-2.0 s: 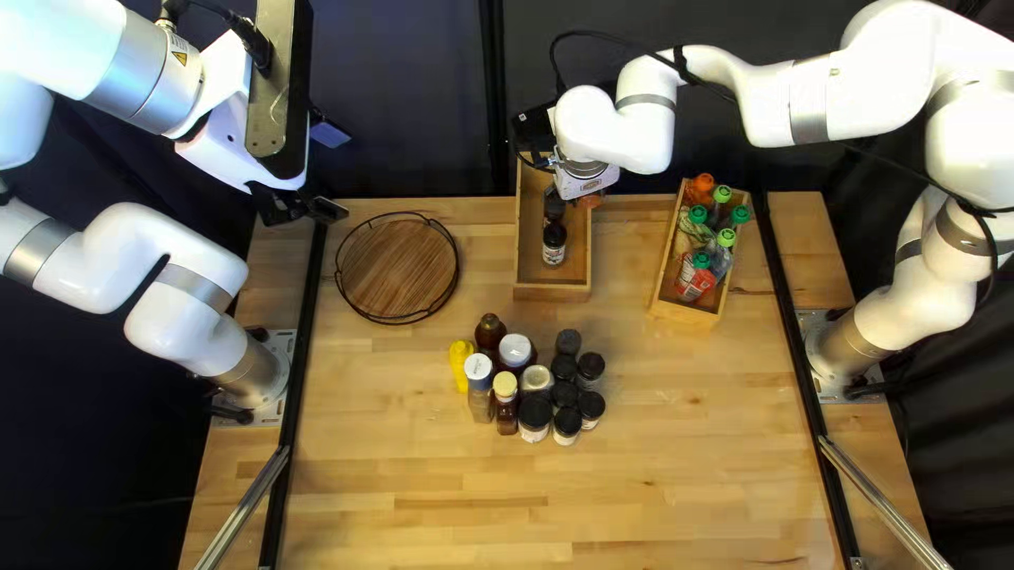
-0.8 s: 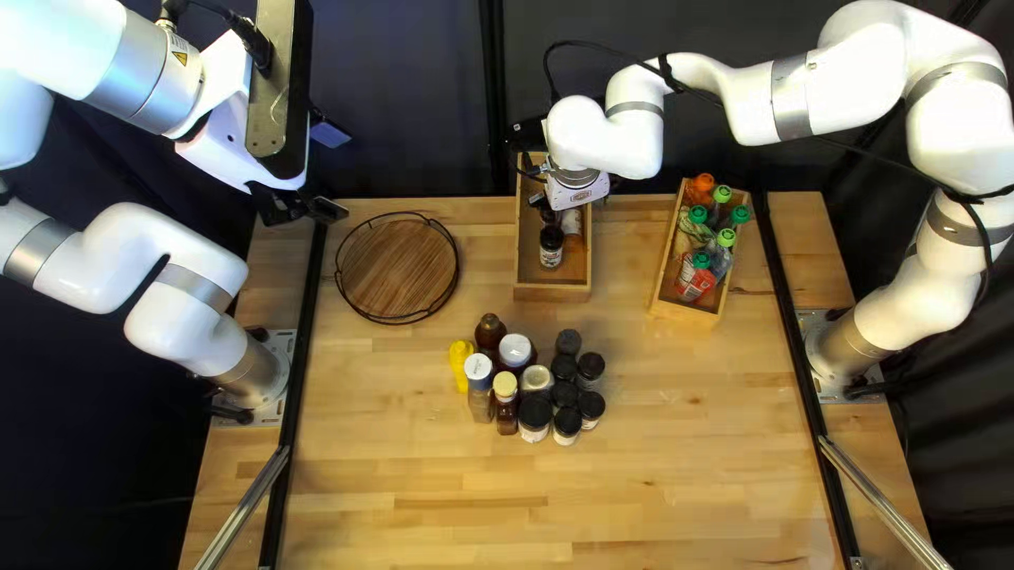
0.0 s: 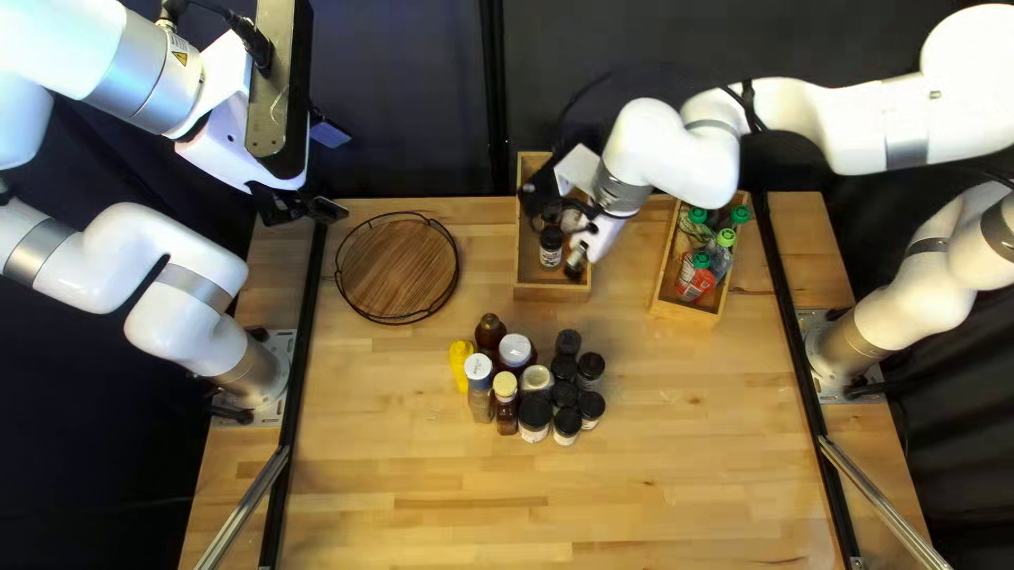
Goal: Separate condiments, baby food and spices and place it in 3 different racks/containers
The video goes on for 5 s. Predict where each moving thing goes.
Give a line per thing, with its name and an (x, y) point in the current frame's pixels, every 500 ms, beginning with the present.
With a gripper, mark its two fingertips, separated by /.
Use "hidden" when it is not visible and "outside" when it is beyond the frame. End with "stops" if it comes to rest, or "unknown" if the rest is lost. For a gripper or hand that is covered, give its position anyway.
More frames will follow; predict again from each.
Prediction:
black-capped spice jar: (589, 372) (589, 372) (589, 372) (589, 372) (589, 372) (588, 372) (601, 344) (595, 269) (576, 256) stops
right gripper: (558, 256)/(586, 222) (592, 306)/(601, 268) (597, 342)/(595, 304) (602, 378)/(589, 340) (599, 387)/(585, 351) (594, 381)/(584, 356) (606, 349)/(599, 328) (600, 272)/(595, 251) (581, 258)/(576, 237) stops

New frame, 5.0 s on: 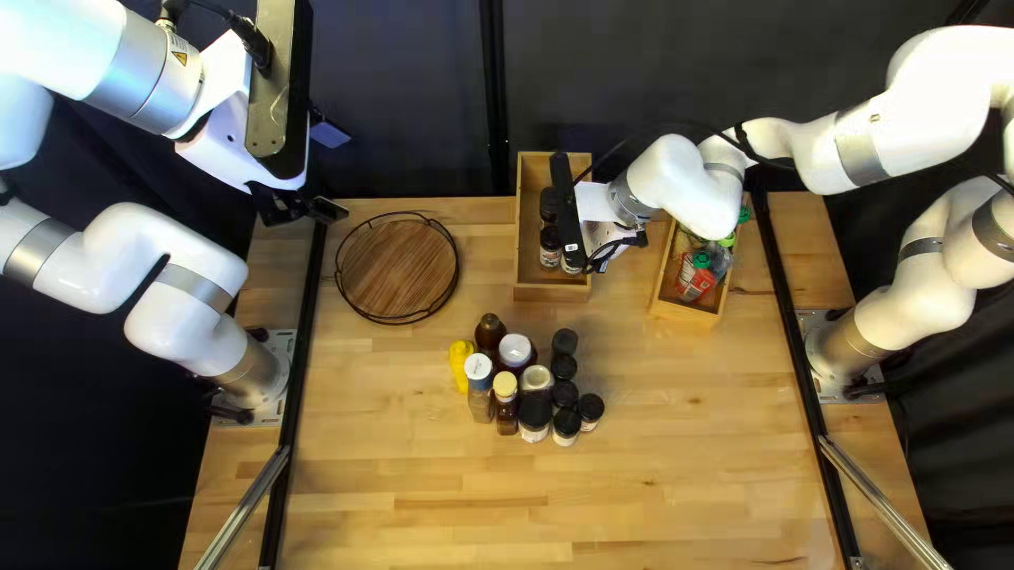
black-capped spice jar: (589, 412) (589, 412) (589, 412) (589, 412) (589, 412) (589, 412) (616, 404) (614, 334) (611, 265) (610, 238) (609, 238)
right gripper: (578, 261)/(572, 236) (584, 269)/(575, 231) (612, 318)/(599, 280) (628, 416)/(619, 375) (600, 431)/(594, 391) (591, 418)/(588, 396) (619, 410)/(615, 388) (617, 339)/(613, 317) (615, 268)/(611, 247) (615, 239)/(610, 218) (614, 239)/(608, 218)

